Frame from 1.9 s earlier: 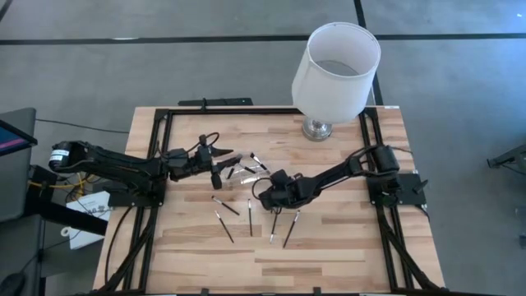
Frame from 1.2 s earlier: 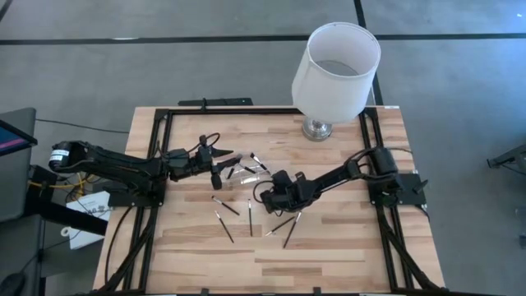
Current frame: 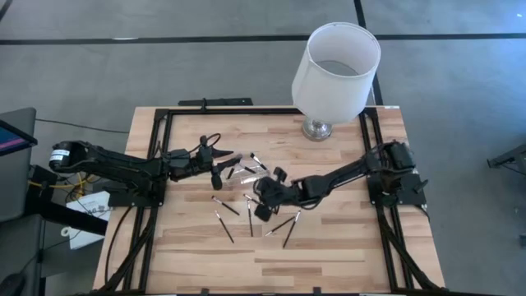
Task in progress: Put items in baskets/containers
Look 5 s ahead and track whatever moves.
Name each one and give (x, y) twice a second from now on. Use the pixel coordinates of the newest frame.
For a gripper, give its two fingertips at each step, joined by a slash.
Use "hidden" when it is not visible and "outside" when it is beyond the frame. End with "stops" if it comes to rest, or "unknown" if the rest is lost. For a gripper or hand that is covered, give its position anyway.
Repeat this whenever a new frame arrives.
thin black makeup brush: (261, 203) (262, 201) (262, 201) (262, 201) (262, 201) (277, 186) stops
robot's right gripper: (254, 193)/(255, 190) (254, 204)/(258, 198) (254, 201)/(257, 195) (253, 200)/(257, 194) (253, 195)/(256, 189) (276, 188)/(280, 182) (265, 195)/(270, 190) (273, 189)/(277, 182) (279, 188)/(281, 182) (272, 187)/(273, 181) (271, 188)/(272, 187)

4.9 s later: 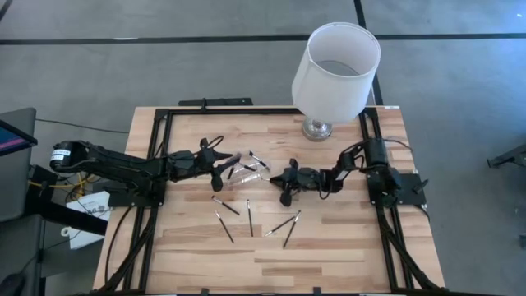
thin black makeup brush: (278, 183) (283, 188) (261, 158) (246, 158) (245, 158) (245, 160) (250, 160) (255, 160) stops
robot's right gripper: (272, 186)/(272, 185) (268, 185)/(268, 185) (253, 155)/(253, 155) (242, 153)/(242, 153) (240, 154)/(240, 153) (239, 156)/(241, 152) (237, 156)/(241, 147) (250, 190)/(250, 180) (262, 231)/(260, 223) (266, 238)/(265, 231) (269, 233)/(268, 226)

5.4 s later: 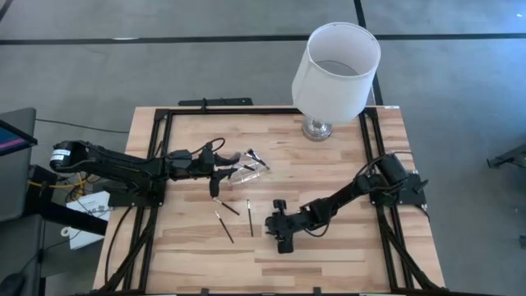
thin black makeup brush: hidden (292, 230) (292, 230) (292, 230) (293, 217) (279, 185) (273, 176) stops
robot's left gripper: (237, 163)/(237, 169) (237, 163)/(237, 169) (237, 163)/(237, 169) (236, 163)/(237, 169) (236, 163)/(237, 169) (237, 163)/(237, 169) (236, 163)/(237, 169) (237, 168)/(237, 174) (225, 214)/(222, 220) (222, 203)/(220, 209) (222, 201)/(221, 206)
robot's right gripper: (268, 233)/(267, 227) (282, 228)/(282, 221) (295, 219)/(300, 216) (291, 214)/(296, 212) (292, 206)/(293, 205) (270, 164)/(270, 164) (255, 149)/(255, 149) (257, 174)/(259, 172) (256, 201)/(259, 194) (252, 205)/(254, 198) (252, 205)/(254, 198)

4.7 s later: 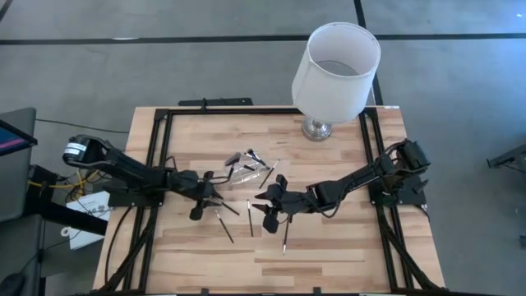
thin black makeup brush: (225, 206) (228, 203) (227, 210) (230, 213) (230, 213) (230, 212) (230, 212) (239, 201) (237, 196) (230, 197) (227, 196)
robot's left gripper: (223, 200)/(221, 206) (223, 201)/(222, 204) (225, 210)/(225, 210) (226, 212)/(226, 212) (226, 211)/(226, 212) (225, 212)/(225, 212) (225, 211)/(225, 213) (228, 200)/(227, 207) (220, 182)/(219, 189) (224, 191)/(222, 197) (223, 190)/(222, 194)
robot's right gripper: (252, 205)/(254, 198) (252, 205)/(254, 198) (239, 209)/(241, 201) (230, 216)/(233, 208) (228, 214)/(230, 209) (229, 216)/(230, 213) (229, 215)/(229, 214) (236, 211)/(237, 210) (246, 193)/(247, 193) (227, 198)/(227, 197) (226, 200)/(227, 199)

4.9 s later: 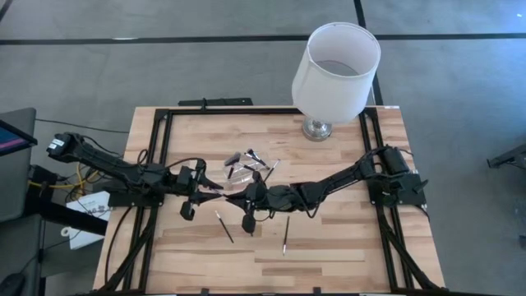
thin black makeup brush: (228, 197) (227, 196) (228, 173) (227, 168) (229, 172) stops
robot's left gripper: (223, 189)/(222, 195) (223, 190)/(223, 191) (229, 170)/(229, 171) (232, 162)/(232, 163) (230, 159)/(232, 165) (219, 208)/(216, 213) (220, 217)/(215, 224) (223, 221)/(220, 226) (222, 222)/(222, 222) stops
robot's right gripper: (226, 200)/(227, 199) (228, 201)/(228, 198) (254, 199)/(257, 193) (259, 201)/(263, 194) (259, 205)/(263, 197) (260, 212)/(262, 203) (253, 209)/(255, 201) (248, 209)/(251, 201) (239, 216)/(242, 207) (227, 227)/(229, 217) (228, 224)/(230, 217)

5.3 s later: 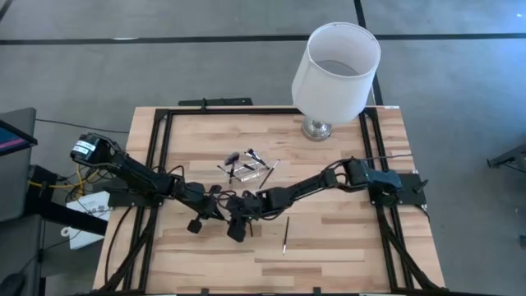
thin black makeup brush: (227, 222) (228, 220) (229, 218) (228, 209) (226, 199) (224, 188) (224, 188) (224, 189) (223, 189) (223, 192) (223, 195)
robot's left gripper: (223, 219)/(223, 219) (224, 218)/(224, 218) (225, 217)/(224, 218) (226, 210)/(224, 215) (224, 198)/(223, 202) (223, 189)/(222, 193) stops
robot's right gripper: (228, 223)/(230, 217) (229, 221)/(230, 218) (229, 219)/(229, 218) (233, 217)/(233, 217) (243, 191)/(243, 191) (228, 191)/(228, 191) (228, 193)/(228, 192) (229, 194)/(229, 194) stops

